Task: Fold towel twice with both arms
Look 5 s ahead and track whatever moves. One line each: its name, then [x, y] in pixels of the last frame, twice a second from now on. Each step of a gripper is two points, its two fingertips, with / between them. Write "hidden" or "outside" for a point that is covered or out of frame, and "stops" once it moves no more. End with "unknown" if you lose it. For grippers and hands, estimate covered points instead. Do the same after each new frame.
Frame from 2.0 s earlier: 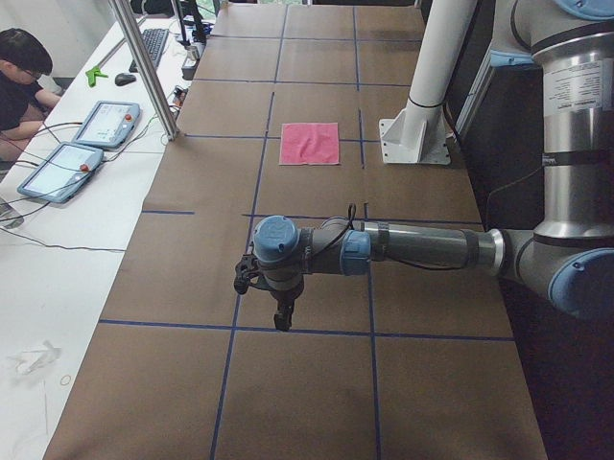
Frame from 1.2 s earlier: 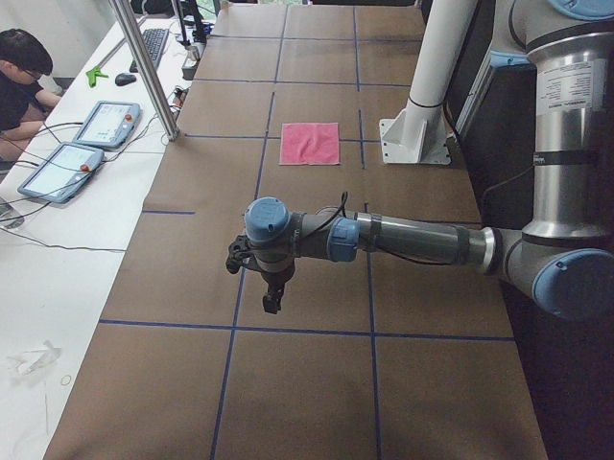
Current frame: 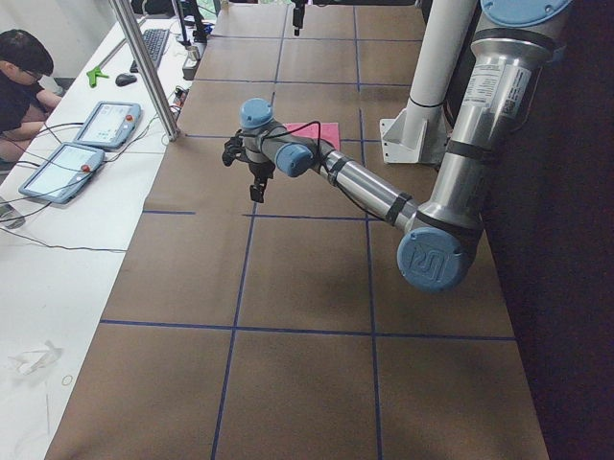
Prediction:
robot's left gripper: [260, 203]/[269, 180] [289, 171]/[291, 152] [319, 163]/[316, 146] [337, 160]/[332, 146] [339, 160]/[334, 149] [338, 165]/[334, 154] [338, 167]/[334, 157] [337, 166]/[335, 160] [336, 161]/[336, 161] stops
robot's right gripper: [297, 37]/[300, 31] [309, 73]/[315, 65] [323, 93]/[330, 85] [326, 99]/[334, 92] [326, 99]/[334, 93] [327, 100]/[334, 93] [327, 100]/[335, 93] [327, 100]/[334, 93] [327, 101]/[335, 94] [325, 110]/[332, 104] [328, 119]/[334, 114]

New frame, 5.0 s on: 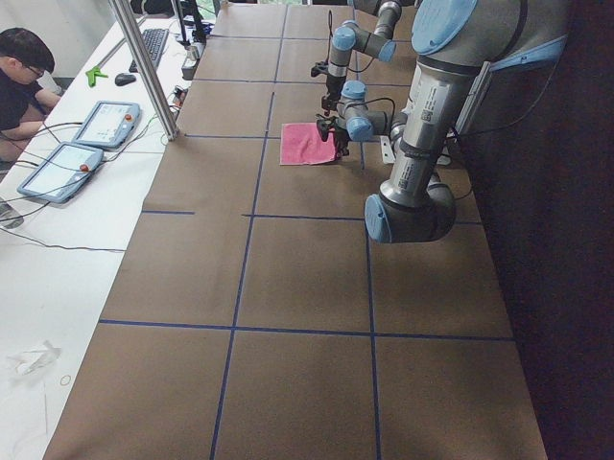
robot's left gripper: [337, 159]/[337, 159] [337, 159]/[337, 158] [337, 158]/[337, 158] [337, 159]/[337, 158] [337, 159]/[337, 158] [337, 159]/[337, 159] [337, 159]/[337, 159] [339, 153]/[339, 152] [339, 138]/[339, 138] [323, 139]/[323, 139] [304, 150]/[304, 150]
robot's right gripper: [328, 119]/[334, 114] [330, 123]/[336, 118] [331, 125]/[336, 120] [332, 126]/[337, 122] [333, 128]/[338, 123] [333, 128]/[337, 124] [335, 126]/[335, 126] [336, 117]/[336, 117] [338, 107]/[339, 107] [327, 111]/[327, 111] [308, 116]/[308, 116]

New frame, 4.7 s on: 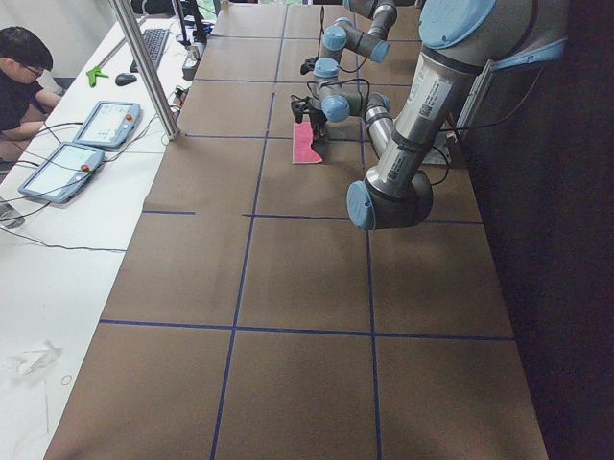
pink and grey towel: [308, 141] [306, 142] [304, 142] [303, 143] [301, 144] [301, 144] [301, 144] [300, 141] [299, 138] [297, 131] [296, 125]
robot's left gripper: [315, 142]/[315, 142] [301, 153]/[301, 153] [297, 156]/[297, 156] [286, 161]/[282, 148] [295, 158]/[292, 141] [312, 165]/[308, 148] [314, 166]/[311, 155] [313, 162]/[313, 161] [313, 146]/[313, 145] [306, 119]/[306, 119] [301, 112]/[300, 111]
robot's right gripper: [320, 113]/[320, 113] [305, 117]/[305, 117] [300, 118]/[301, 117] [286, 117]/[294, 110] [281, 108]/[290, 97] [281, 88]/[288, 78] [282, 85]/[288, 74] [282, 85]/[288, 74] [284, 83]/[290, 73] [286, 76]/[290, 66] [285, 70]/[289, 59]

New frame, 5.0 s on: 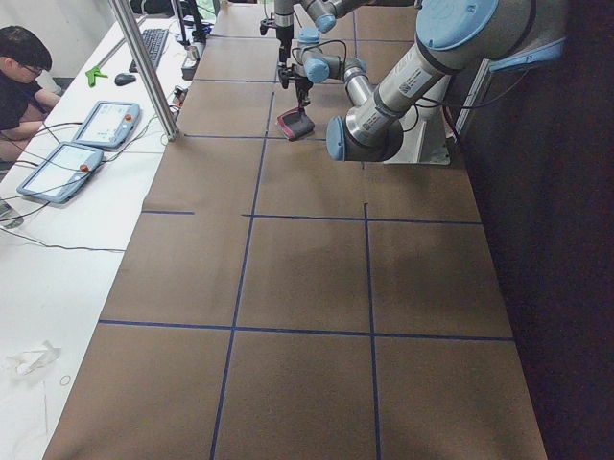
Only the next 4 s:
robot's left gripper: [301, 112]/[300, 111] [300, 113]/[296, 101] [284, 128]/[284, 113] [257, 168]/[266, 152] [235, 235]/[251, 214] [255, 308]/[270, 278] [279, 335]/[290, 303] stops
robot's right gripper: [285, 70]/[289, 59] [285, 68]/[287, 58] [284, 52]/[284, 42] [296, 24]/[293, 15] [319, 5]/outside [325, 2]/outside stops

